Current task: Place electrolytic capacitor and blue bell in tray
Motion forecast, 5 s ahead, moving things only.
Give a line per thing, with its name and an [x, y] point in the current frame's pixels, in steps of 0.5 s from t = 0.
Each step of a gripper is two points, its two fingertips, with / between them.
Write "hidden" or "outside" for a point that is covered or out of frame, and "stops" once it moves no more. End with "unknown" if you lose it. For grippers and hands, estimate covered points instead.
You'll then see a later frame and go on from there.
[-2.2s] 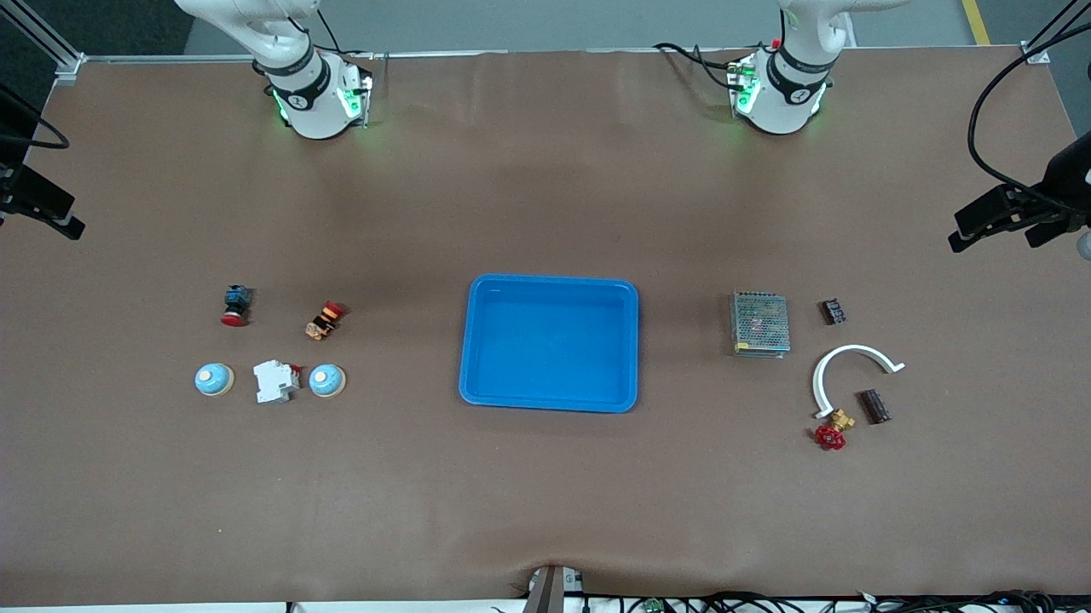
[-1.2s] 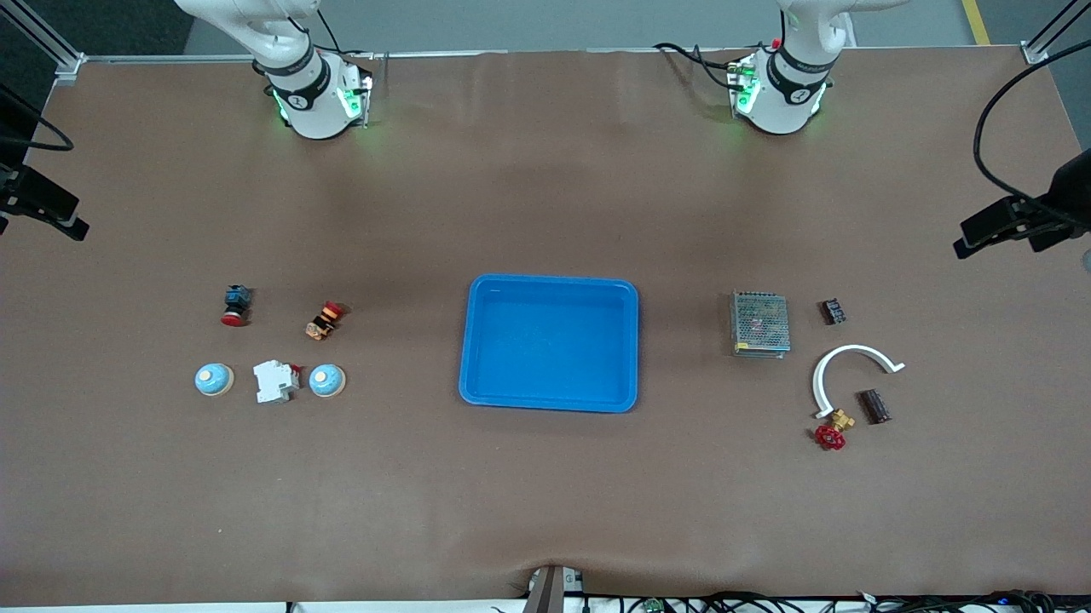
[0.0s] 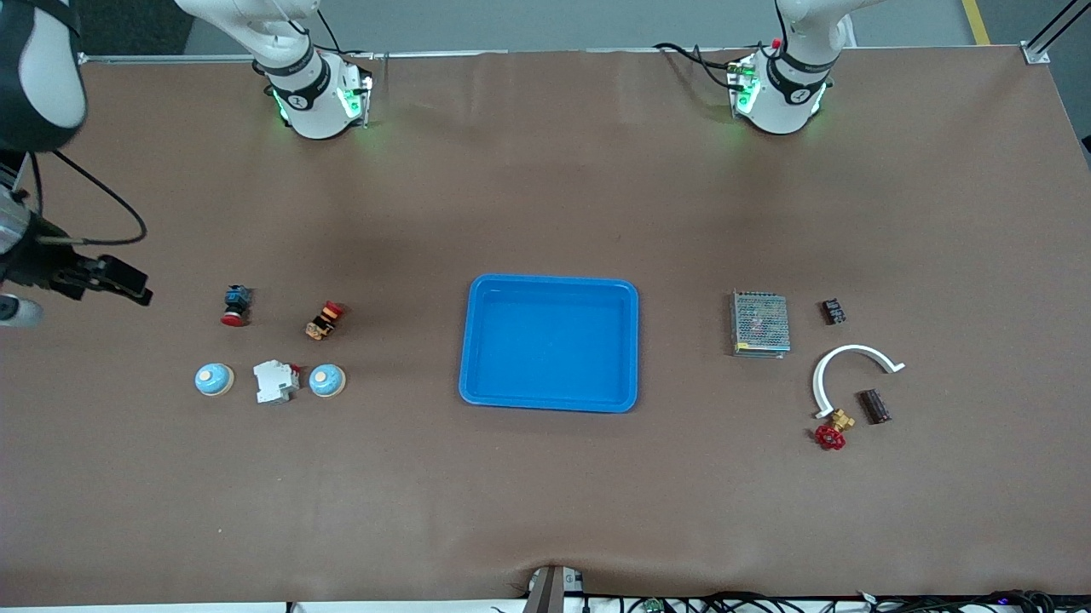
blue bell: [213, 378] [213, 378] [213, 378] [213, 378] [213, 378] [213, 378] [213, 378] [214, 382] [211, 389] [248, 383] [325, 358]
robot's left gripper: [1085, 145]/outside [1077, 111]/outside [1011, 227]/[1067, 203] [953, 295]/[1008, 279] [886, 374]/[944, 364] [889, 403]/[939, 390] [880, 415]/[929, 403] [863, 423]/[909, 411] stops
robot's right gripper: [87, 296]/[149, 301] [137, 337]/[189, 345] [167, 367]/[211, 375] [179, 376]/[223, 384] [178, 377]/[221, 383] [186, 376]/[228, 382] [189, 377]/[229, 382] [200, 380]/[228, 383] [191, 390]/[222, 392] [235, 381]/[267, 387] [306, 357]/[336, 368]

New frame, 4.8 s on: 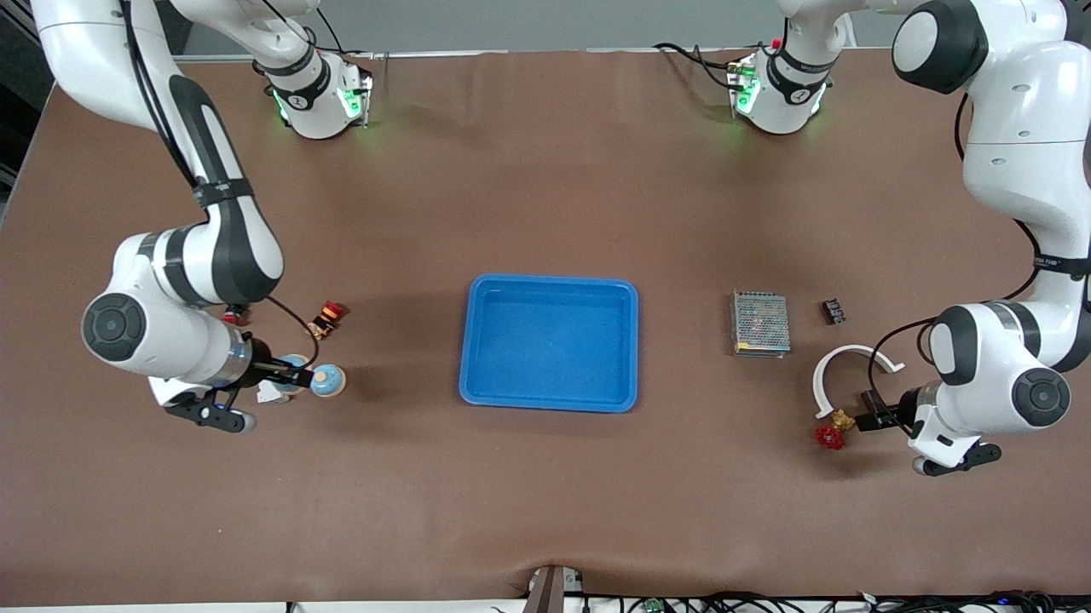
blue bell: [290, 373] [359, 344] [424, 325] [478, 313] [497, 312] [500, 312] [504, 313] stops
black electrolytic capacitor: [875, 405] [875, 405] [875, 405] [875, 406] [866, 409] [818, 391] [770, 373] [717, 355] [644, 335] [590, 320] hidden
robot's left gripper: [863, 420]/[906, 408] [862, 421]/[904, 409] [868, 420]/[893, 413] [872, 419]/[888, 414] [875, 426]/[890, 421] [874, 406]/[890, 399] [798, 388]/[813, 377] [722, 371]/[735, 358] [649, 349]/[661, 336] [597, 336]/[609, 323] [583, 333]/[595, 321]
robot's right gripper: [275, 371]/[307, 379] [347, 340]/[378, 353] [410, 317]/[439, 332] [464, 305]/[491, 320] [483, 303]/[509, 317] [497, 305]/[522, 319] [496, 306]/[522, 320] [494, 307]/[520, 320] [496, 307]/[521, 320] [491, 304]/[528, 323] [471, 312]/[511, 329]

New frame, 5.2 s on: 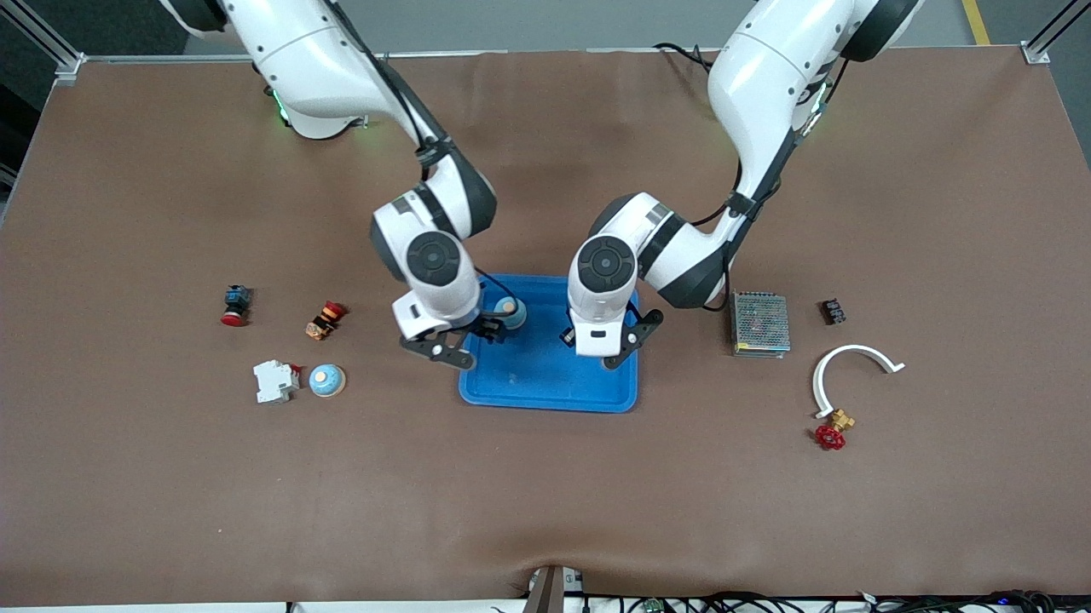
robot's left gripper: [584, 333]/[595, 321] [591, 332]/[602, 321] [598, 335]/[609, 324] [599, 332]/[609, 321] [591, 338]/[614, 314] [608, 342]/[646, 312] [717, 345]/[766, 320] [826, 339]/[884, 328] [845, 337]/[898, 330] [854, 322]/[903, 312] [842, 314]/[884, 299]
robot's right gripper: [449, 322]/[491, 337] [388, 344]/[433, 357] [348, 359]/[395, 366] [310, 376]/[356, 375] [300, 381]/[346, 380] stops

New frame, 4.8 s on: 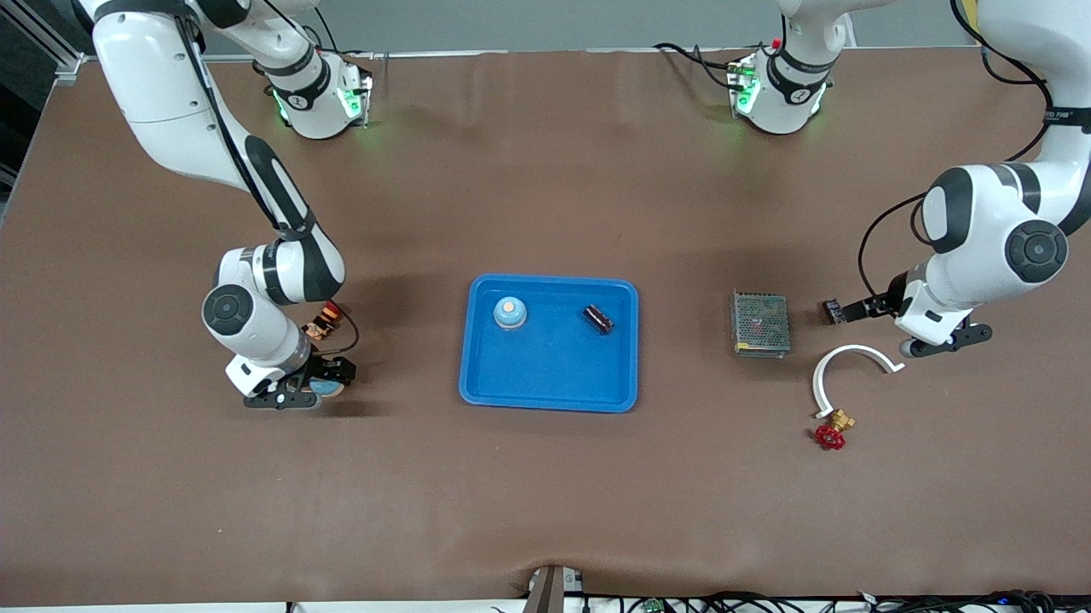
blue bell: [327, 380] [326, 381] [344, 371] [422, 349] [469, 346] [490, 353] [499, 354] stops
black electrolytic capacitor: [832, 312] [832, 312] [832, 312] [832, 312] [832, 312] [832, 312] [835, 310] [845, 307] [799, 317] [697, 344] [637, 354]
robot's left gripper: [849, 316]/[894, 303] [836, 315]/[877, 300] [827, 321]/[865, 305] [816, 318]/[853, 303] [814, 318]/[851, 303] [823, 316]/[839, 310] [827, 319]/[840, 313] [840, 308]/[856, 300] [795, 318]/[811, 307] [696, 337]/[710, 324] [635, 354]/[647, 341]
robot's right gripper: [302, 382]/[345, 381] [311, 383]/[342, 383] [329, 370]/[361, 374] [419, 338]/[450, 349] [457, 336]/[484, 353] [479, 344]/[505, 362] [485, 345]/[511, 362] stops

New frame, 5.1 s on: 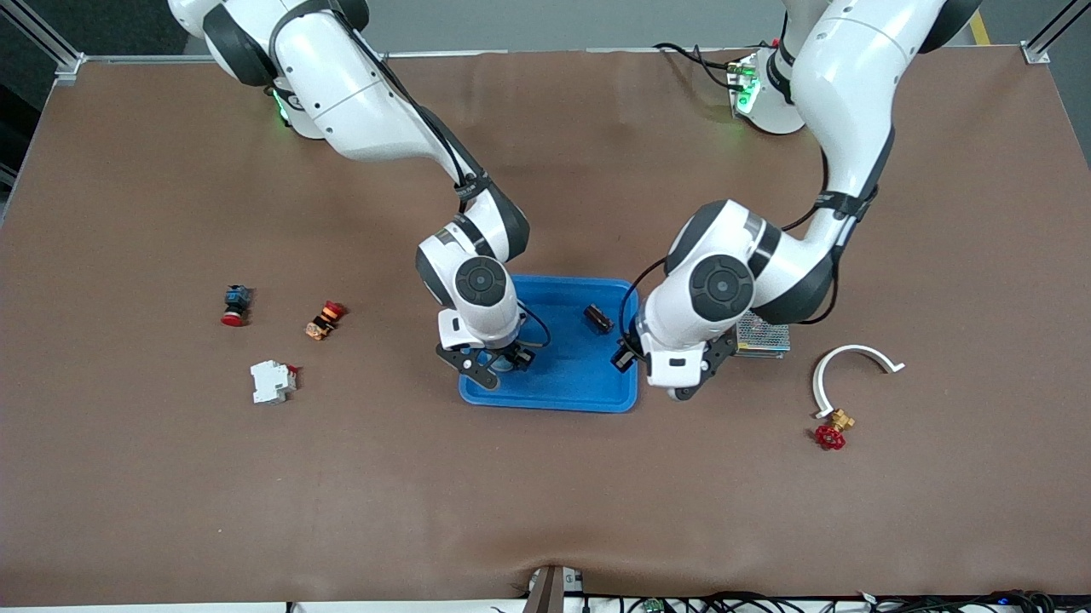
black electrolytic capacitor: [626, 356] [600, 361] [587, 367] [588, 369] [591, 372] [597, 372] stops
robot's left gripper: [625, 354]/[637, 341] [593, 365]/[605, 352] [586, 373]/[598, 361] [589, 370]/[600, 359] [597, 373]/[608, 362] [598, 373]/[609, 362] [586, 384]/[616, 356] [622, 382]/[662, 353] [767, 363]/[819, 340] [949, 317]/[1011, 313] [940, 259]/[1006, 259]
robot's right gripper: [490, 347]/[516, 364] [485, 344]/[521, 366] [477, 345]/[515, 366] [456, 349]/[496, 372] [403, 364]/[449, 381] [338, 390]/[389, 399] [247, 406]/[302, 409] [155, 404]/[217, 398] [81, 318]/[151, 314] [32, 273]/[107, 273] outside/[72, 260]

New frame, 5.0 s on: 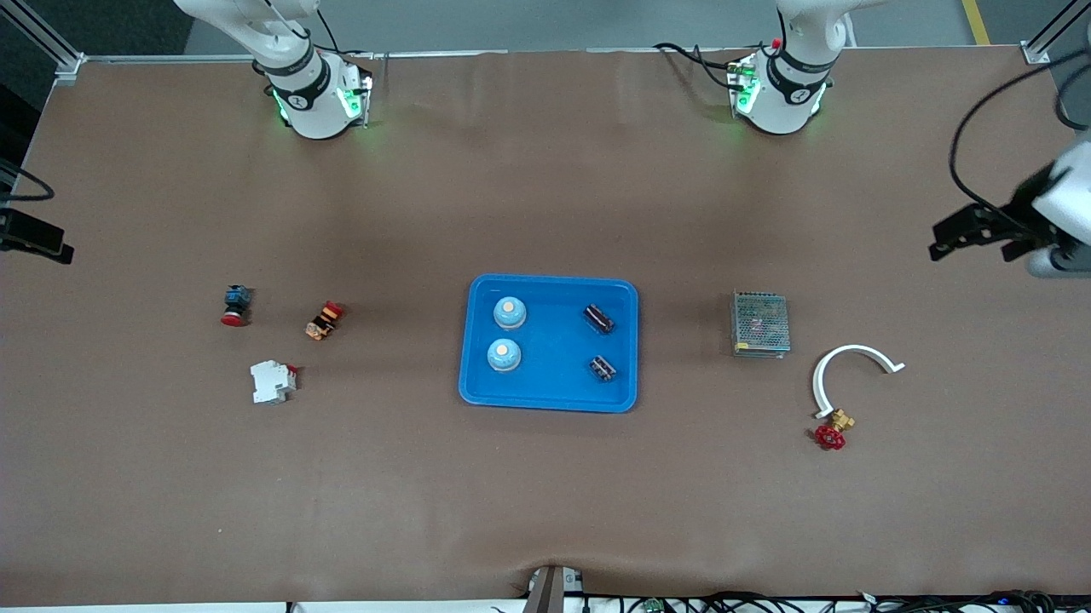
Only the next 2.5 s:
robot's left gripper: [933, 256]/[1000, 256] [926, 245]/[995, 245] [906, 254]/[980, 259] [931, 256]/[1004, 257] [938, 252]/[1011, 251] [940, 251]/[1014, 251]
robot's right gripper: outside/[70, 257] outside/[66, 240] [8, 230]/[84, 233] [9, 239]/[85, 241] stops

